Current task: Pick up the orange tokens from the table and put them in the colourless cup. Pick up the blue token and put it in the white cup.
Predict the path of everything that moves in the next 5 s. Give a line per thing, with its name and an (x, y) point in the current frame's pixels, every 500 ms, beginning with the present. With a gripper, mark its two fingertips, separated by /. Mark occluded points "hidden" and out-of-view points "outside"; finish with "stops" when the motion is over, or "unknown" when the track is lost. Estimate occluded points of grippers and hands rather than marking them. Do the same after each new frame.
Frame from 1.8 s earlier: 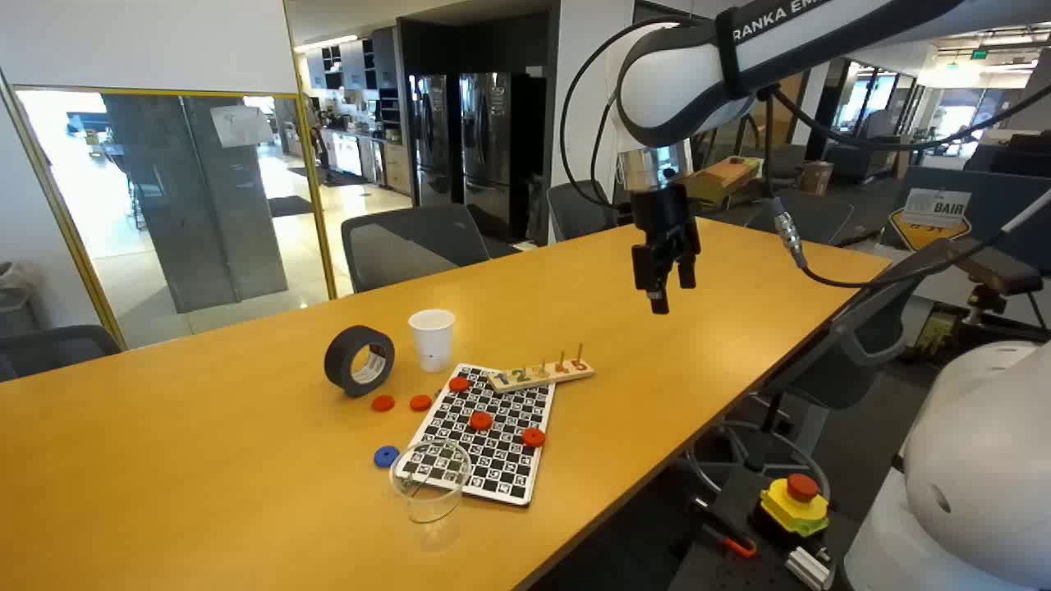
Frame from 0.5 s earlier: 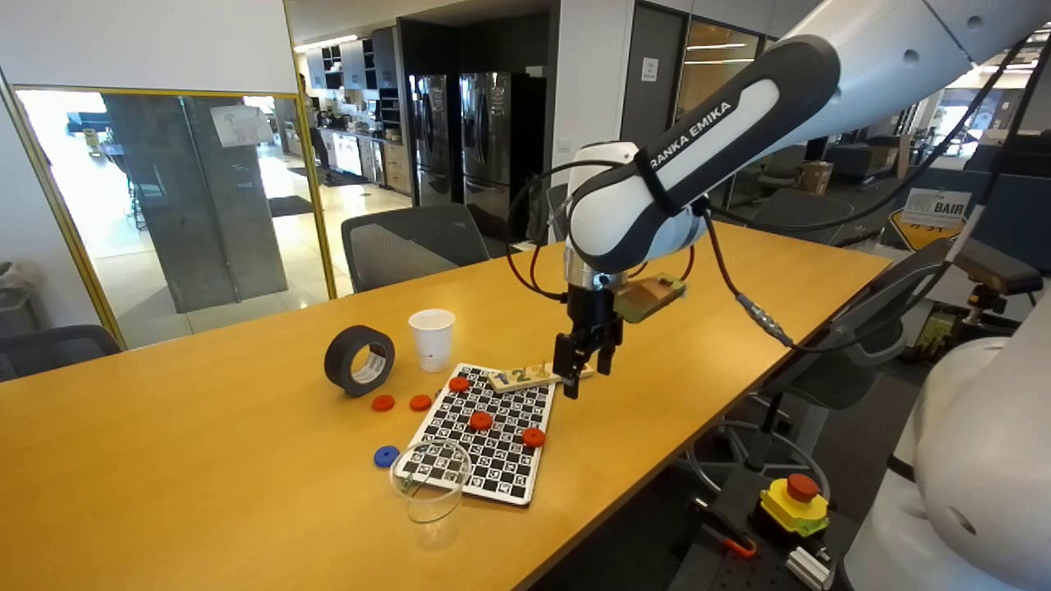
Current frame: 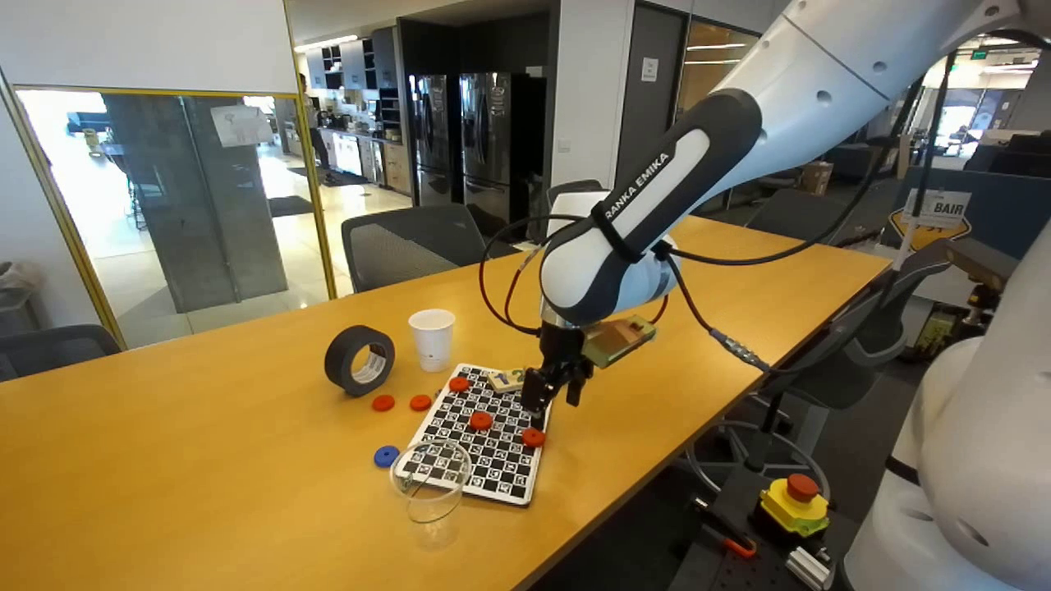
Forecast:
orange token: (534, 437) (534, 437) (534, 437) (534, 437) (528, 427) (522, 416) (489, 417) (455, 423) (441, 439) (440, 469) (437, 514)
gripper: (570, 404)/(539, 427) (557, 420)/(522, 444) (555, 425)/(519, 449) (549, 426)/(516, 447) (539, 430)/(522, 440) (530, 416)/(513, 426) (493, 386)/(478, 399) (449, 415)/(437, 435) (435, 428)/(427, 449) (433, 444)/(427, 465) (438, 431)/(430, 468)

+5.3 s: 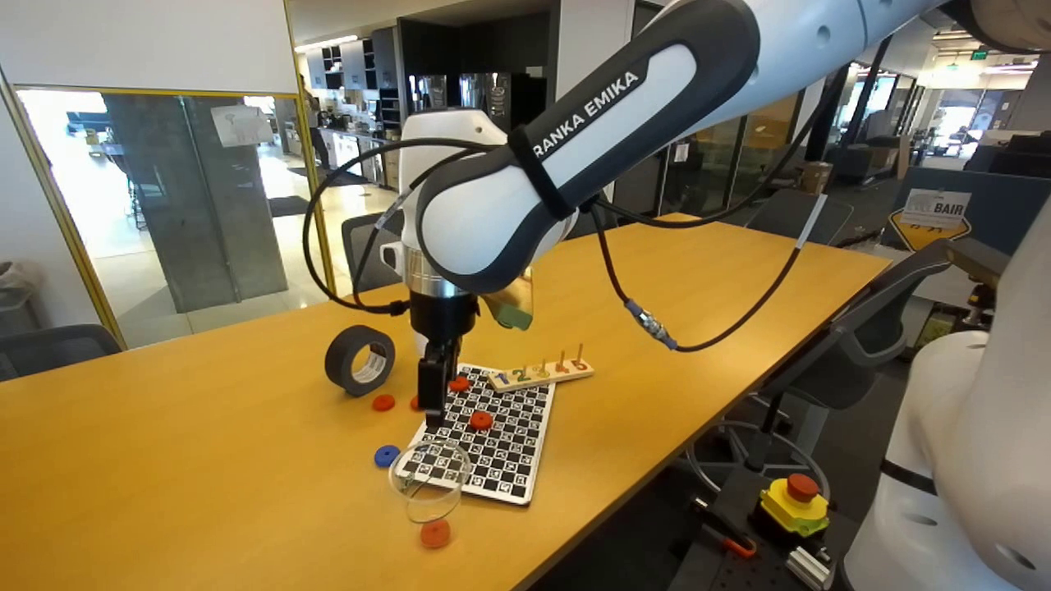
blue token: (386, 456) (386, 456) (386, 456) (386, 456) (386, 456) (386, 456) (386, 456) (387, 454) (388, 430) (384, 354) (407, 306)
gripper: (447, 380)/(436, 422) (431, 352)/(411, 392) (400, 391)/(376, 430) (396, 411)/(369, 450) (391, 422)/(362, 461) (397, 428)/(367, 466) (400, 434)/(369, 472) (396, 443)/(380, 463) (394, 431)/(379, 447) (391, 349)/(375, 361) (416, 294)/(401, 303)

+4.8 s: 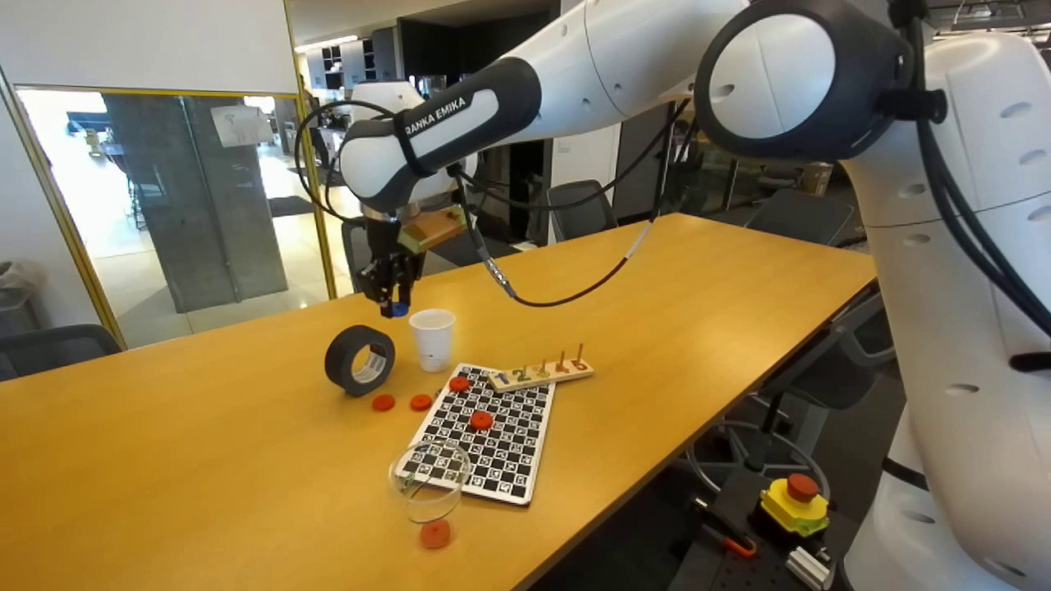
blue token: (397, 309) (421, 303) (432, 318) hidden hidden hidden hidden hidden hidden hidden hidden
gripper: (405, 304)/(390, 314) (429, 299)/(415, 307) (442, 309)/(426, 318) (429, 297)/(399, 315) (377, 329)/(346, 351) (374, 341)/(344, 365) (383, 325)/(352, 350) (392, 342)/(362, 369) (399, 359)/(370, 387) (403, 373)/(373, 400) (405, 388)/(375, 415)

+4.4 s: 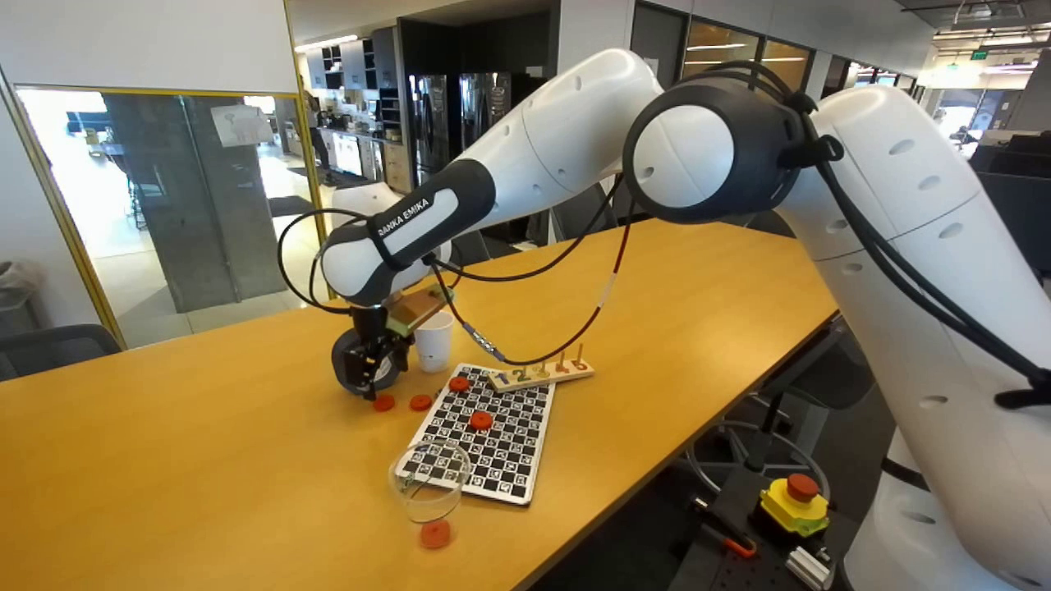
orange token: (383, 402) (383, 402) (383, 402) (383, 402) (385, 403) (381, 391) (372, 371) (397, 394) (421, 427) (426, 461) (429, 496)
gripper: (402, 370)/(372, 397) (405, 386)/(375, 413) (403, 390)/(371, 417) (396, 391)/(367, 414) (389, 397)/(375, 408) (387, 390)/(374, 402) (369, 362)/(359, 375) (393, 385)/(386, 401) (416, 421)/(412, 439) (422, 438)/(421, 457) (417, 444)/(417, 465)

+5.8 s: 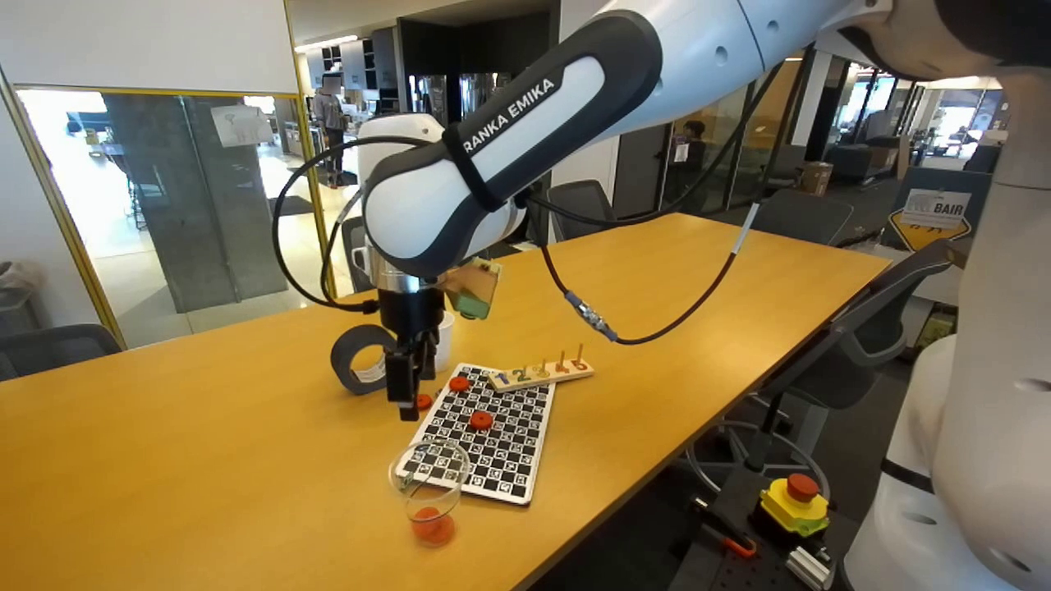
gripper: (427, 378)/(411, 416) (435, 356)/(409, 389) (429, 368)/(404, 401) (426, 380)/(401, 413) (429, 389)/(403, 420) (432, 390)/(406, 419) (433, 390)/(410, 415) (423, 394)/(411, 407) (409, 398)/(398, 411) (387, 397)/(379, 413) (397, 403)/(391, 422)

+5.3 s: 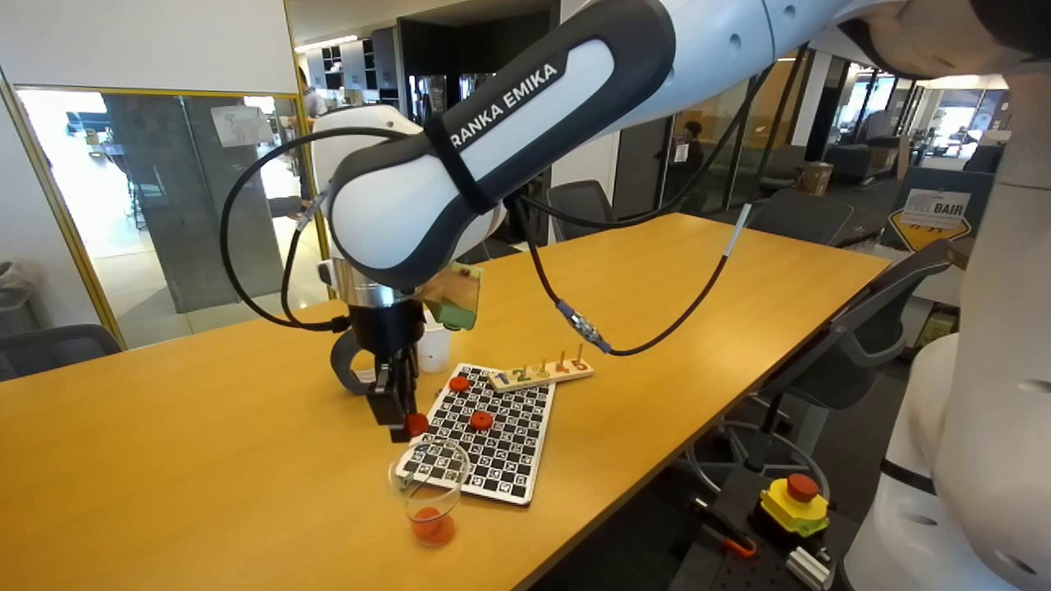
orange token: (414, 425) (419, 462) (425, 499) (427, 515) stops
gripper: (408, 415)/(402, 436) (414, 438)/(409, 458) (417, 450)/(412, 471) (429, 403)/(411, 440) (473, 362)/(440, 390) (506, 388)/(463, 410) (510, 401)/(464, 419) (506, 408)/(461, 424) (500, 409)/(454, 424) (490, 415)/(459, 425) (486, 415)/(466, 421)

